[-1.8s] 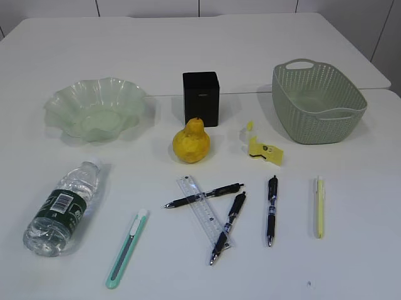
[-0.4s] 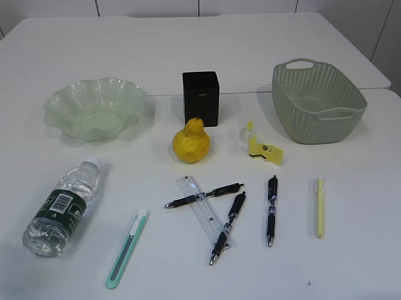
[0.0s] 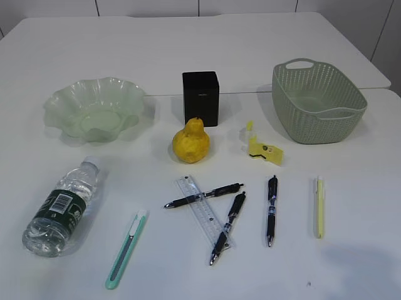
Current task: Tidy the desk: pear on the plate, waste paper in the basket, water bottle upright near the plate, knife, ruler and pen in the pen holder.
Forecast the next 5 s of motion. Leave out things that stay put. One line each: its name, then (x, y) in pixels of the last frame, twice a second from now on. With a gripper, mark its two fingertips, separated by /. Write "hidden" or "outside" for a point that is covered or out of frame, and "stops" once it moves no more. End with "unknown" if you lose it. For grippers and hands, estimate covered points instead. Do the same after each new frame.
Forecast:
robot's left gripper: outside outside/(22, 42) (101, 59)/(130, 71) (145, 85)/(173, 93) (177, 87)/(205, 93) (180, 112)/(207, 120) (179, 114)/(204, 121) (177, 119)/(203, 126) (179, 121)/(204, 128) (181, 124)/(205, 130) (182, 123)/(199, 128)
robot's right gripper: outside outside outside outside (400, 132)/outside (382, 130)/outside stops

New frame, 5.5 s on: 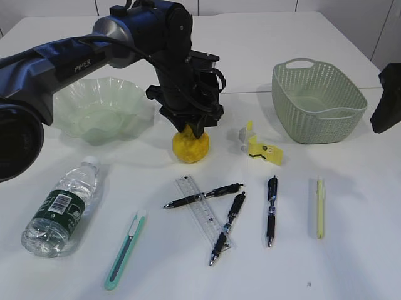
yellow pear: (190, 142) (191, 142) (192, 140) (190, 130) (169, 105) (135, 87) (104, 87) (84, 91) (92, 107) (97, 115) (99, 115)
robot's left gripper: (184, 124)/(197, 128) (184, 124)/(196, 128) (185, 122)/(198, 124) (187, 106)/(200, 108) (162, 86)/(177, 88) (103, 54)/(118, 55) (66, 50)/(81, 50) (73, 77)/(88, 77) (83, 92)/(97, 93) (85, 101)/(99, 101) (72, 97)/(96, 97)
robot's right gripper: (381, 129)/outside (380, 129)/outside (381, 131)/outside (383, 136)/outside (383, 137)/outside (384, 140)/outside (385, 143)/outside (380, 143)/outside stops

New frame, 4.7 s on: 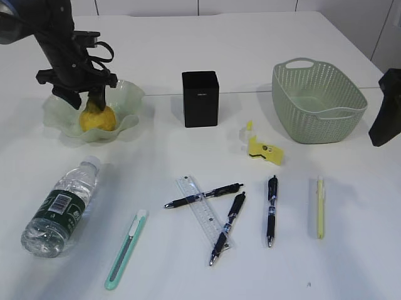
robot's left gripper: (78, 100)/(98, 101) (73, 75)/(97, 74) (53, 22)/(79, 19) outside/(6, 15) outside outside stops
robot's right gripper: (379, 143)/outside (379, 142)/outside (354, 152)/(391, 155) (340, 151)/(373, 154) (333, 142)/(361, 138) (270, 154)/(294, 145) (251, 123)/(273, 115) (252, 146)/(272, 137) (247, 143)/(267, 134) (245, 137)/(264, 128) (243, 142)/(263, 133)

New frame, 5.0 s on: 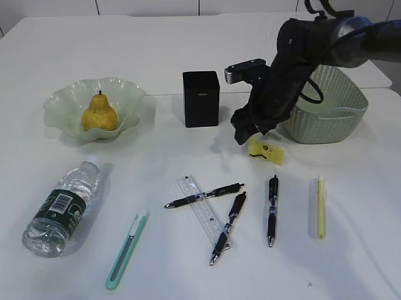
yellow waste paper wrapper: (261, 146) (261, 146) (263, 143) (266, 143) (265, 105) (285, 81) (319, 75) (329, 83) (324, 101) (318, 113) (318, 113)
robot's right gripper: (243, 141)/(263, 132) (243, 148)/(263, 139) (247, 147)/(258, 142) (253, 145)/(253, 145) (251, 106)/(251, 106) (263, 74)/(264, 74) (305, 69)/(306, 69) (319, 68)/(319, 68) (314, 80)/(318, 80) (310, 89)/(335, 86) (321, 51)/(350, 50)

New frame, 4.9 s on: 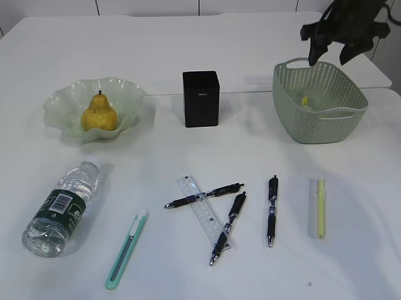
robot's left gripper: outside outside outside outside/(42, 87) (29, 126)/(70, 131) (44, 151)/(80, 157) (49, 150)/(88, 154) (54, 167)/(93, 171) (57, 179)/(95, 183) (63, 190)/(99, 194) (70, 191)/(92, 193)
robot's right gripper: (317, 62)/(345, 61) (340, 14)/(373, 15) outside/(358, 1) (318, 35)/(350, 46) (328, 53)/(361, 60) stops

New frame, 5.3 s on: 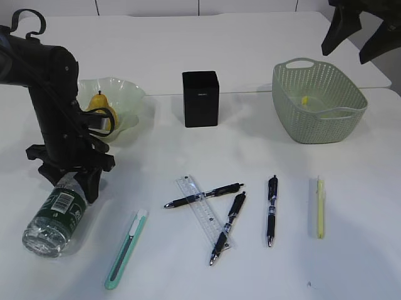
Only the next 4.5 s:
clear water bottle with green label: (62, 208) (65, 199) (47, 153) (28, 129) (43, 104) (54, 96) (63, 113) (67, 127) (68, 131) (69, 135)
robot's left gripper: (71, 190)/(91, 192) (74, 183)/(94, 185) (53, 132)/(76, 133) (12, 108)/(38, 110) (33, 73)/(56, 75) (39, 63)/(60, 62) (51, 94)/(70, 95) (56, 106)/(76, 107) (59, 113)/(78, 114) (58, 113)/(78, 113)

